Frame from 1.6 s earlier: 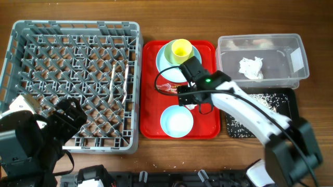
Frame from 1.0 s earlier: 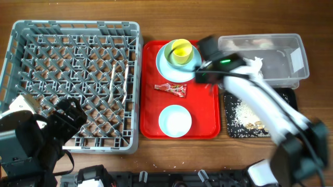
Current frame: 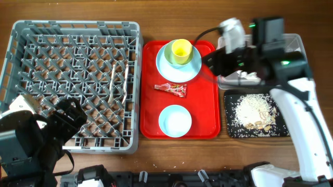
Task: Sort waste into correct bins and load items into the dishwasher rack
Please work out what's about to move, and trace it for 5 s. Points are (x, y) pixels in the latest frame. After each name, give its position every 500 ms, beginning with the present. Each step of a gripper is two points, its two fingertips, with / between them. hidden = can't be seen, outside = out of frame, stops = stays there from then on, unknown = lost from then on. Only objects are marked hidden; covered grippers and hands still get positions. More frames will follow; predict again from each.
red wrapper: (172, 89) hidden hidden hidden hidden (251, 64) stops
robot's left gripper: (51, 123)/(76, 100) (51, 123)/(76, 100) (51, 123)/(76, 100) (51, 123)/(76, 100) (51, 123)/(76, 100) (51, 123)/(76, 100) (51, 123)/(76, 100) (51, 123)/(76, 100) (51, 123)/(76, 100) (46, 120)/(71, 97) (84, 106)/(103, 91)
robot's right gripper: (201, 61)/(214, 54) (155, 92)/(163, 83) (158, 93)/(166, 84) (164, 95)/(166, 92) (173, 68)/(173, 67) (245, 51)/(255, 52) (256, 48)/(273, 50) (298, 104)/(324, 123) (310, 113)/(316, 142) (331, 117)/(300, 139) outside/(297, 137)

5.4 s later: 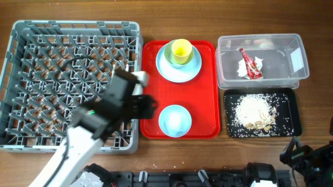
light blue bowl: (175, 121) (175, 121) (173, 121) (172, 120) (162, 102) (139, 58) (117, 15) (125, 39) (116, 42) (119, 46) (120, 48)
robot's left gripper: (146, 104)/(154, 104) (188, 118)/(193, 120) (186, 127)/(188, 128) (183, 128)/(186, 129) (181, 128)/(181, 128) (186, 73)/(186, 73) (117, 11)/(117, 11) (123, 30)/(123, 30) (112, 30)/(111, 28) (100, 34)/(99, 22) (101, 39)/(115, 24)

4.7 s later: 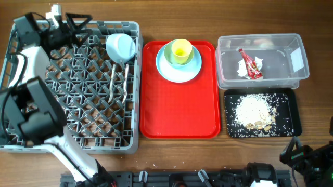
robot's left gripper: (92, 30)/(92, 17) (123, 44)/(130, 41) (119, 45)/(119, 45) (105, 32)/(112, 30) (131, 44)/(142, 43) (134, 52)/(142, 51) (134, 58)/(140, 58) (134, 63)/(137, 63) (134, 66)/(137, 66) (134, 68)/(137, 68) (128, 48)/(139, 48)

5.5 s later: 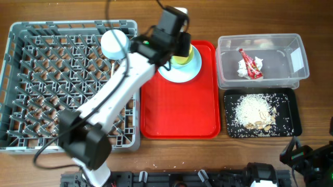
yellow cup: (182, 50) hidden hidden hidden hidden (121, 66) (119, 75) (119, 80) (118, 84) (110, 95) (110, 103)
robot's left gripper: (180, 40)/(188, 41) (190, 47)/(195, 48) (188, 51)/(188, 51) (178, 34)/(178, 34) (120, 46)/(120, 46) (112, 57)/(112, 57) (108, 67)/(108, 67) (108, 66)/(108, 66) (115, 84)/(115, 84) (98, 87)/(98, 87) (97, 100)/(97, 100)

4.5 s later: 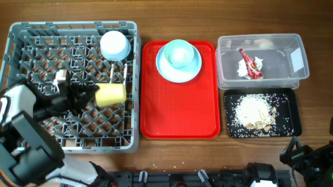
yellow cup: (110, 95) (110, 103) (110, 112) (108, 117) (104, 118) (104, 118) (105, 118) (103, 117) (103, 117) hidden (102, 116)
robot's left gripper: (98, 87)/(98, 87) (97, 100)/(97, 100) (105, 106)/(105, 106) (101, 110)/(102, 101) (78, 98)/(87, 80) (109, 113)/(109, 113) (107, 122)/(107, 122) (105, 120)/(105, 120) (92, 78)/(93, 77) (155, 48)/(161, 47) (192, 57)/(199, 58)

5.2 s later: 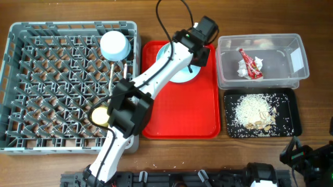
light green bowl: (179, 54) hidden hidden (124, 69) (116, 75) (106, 83) (96, 91) (94, 92) (97, 95) stops
robot's left gripper: (192, 57)/(199, 58) (189, 60)/(189, 60) (166, 28)/(166, 28) (131, 59)/(131, 59) (106, 68)/(106, 68) (82, 73)/(82, 68) (62, 79)/(60, 68) (87, 82)/(87, 82) (89, 92)/(89, 92) (97, 66)/(99, 64) (174, 58)/(184, 58)

